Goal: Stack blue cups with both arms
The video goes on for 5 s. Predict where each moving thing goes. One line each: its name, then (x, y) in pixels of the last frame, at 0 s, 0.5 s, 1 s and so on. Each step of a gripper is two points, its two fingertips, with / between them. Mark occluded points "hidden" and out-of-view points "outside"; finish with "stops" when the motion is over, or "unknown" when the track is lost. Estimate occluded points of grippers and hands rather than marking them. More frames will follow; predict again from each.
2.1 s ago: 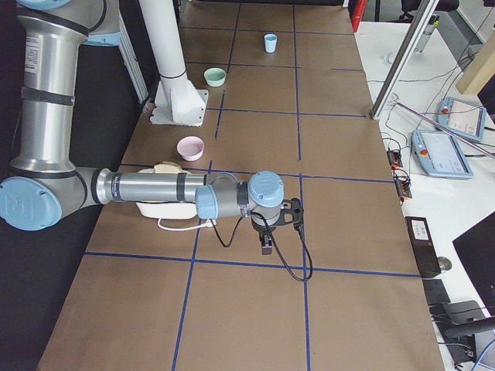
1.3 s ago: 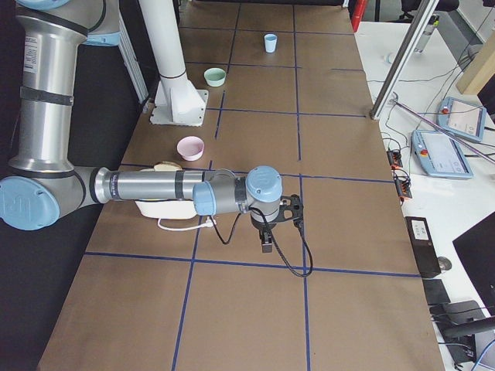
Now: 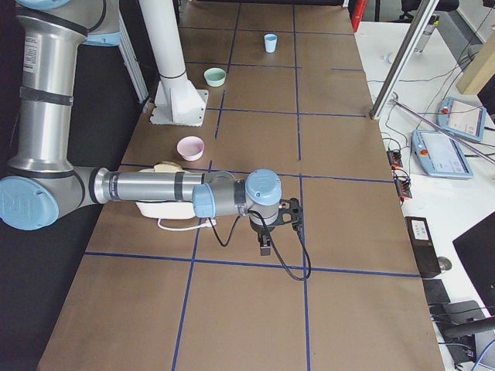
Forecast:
light blue cup: (271, 43) (271, 43) (271, 43) (271, 43) (272, 43) (273, 43) (269, 62) (263, 88) (260, 102) (262, 103) (264, 104)
robot's left gripper: outside (273, 6)/(270, 12) (270, 23)/(269, 29) (269, 30)/(269, 36) (270, 35)/(269, 40) (270, 41)/(270, 41) (268, 54)/(268, 54) (254, 86)/(254, 86) (258, 102)/(258, 103) stops

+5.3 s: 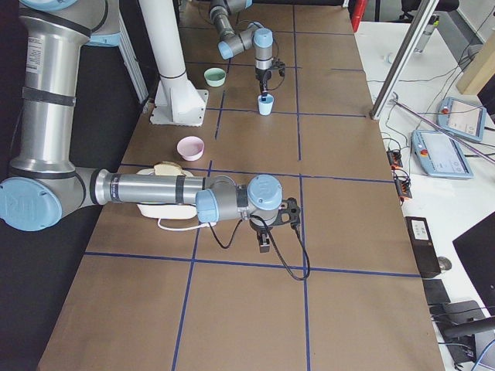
light blue cup: hidden hidden hidden (257, 198) (258, 195) (258, 193) (263, 170) (268, 127) (266, 102) (266, 92) (266, 92)
robot's left gripper: (261, 100)/(262, 101) (261, 83)/(262, 91) (261, 79)/(263, 88) (261, 80)/(263, 88) (261, 80)/(263, 88) (261, 79)/(263, 88) (263, 73)/(264, 82) (263, 64)/(262, 72) stops
robot's right gripper: (259, 220)/(263, 245) (257, 211)/(260, 235) (255, 197)/(256, 219) (256, 191)/(256, 212) (253, 197)/(253, 216) (254, 203)/(254, 212) (262, 176)/(262, 177) (265, 126)/(265, 127) (262, 99)/(262, 99) stops

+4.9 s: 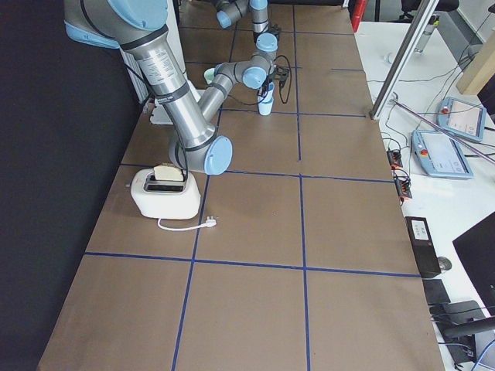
light blue cup: (266, 92) (266, 92) (265, 100) stops
robot's left gripper: (262, 60)/(260, 69) (262, 60)/(260, 69) (262, 60)/(260, 69) (264, 56)/(262, 65) (276, 35)/(271, 42) (286, 6)/(280, 13) outside outside outside stops
robot's right gripper: (263, 97)/(263, 97) (263, 97)/(263, 97) (265, 94)/(263, 99) (271, 88)/(265, 102) (275, 112)/(273, 128) (273, 160)/(275, 180) (265, 204)/(270, 228) (265, 219)/(270, 245) (266, 224)/(270, 250) stops

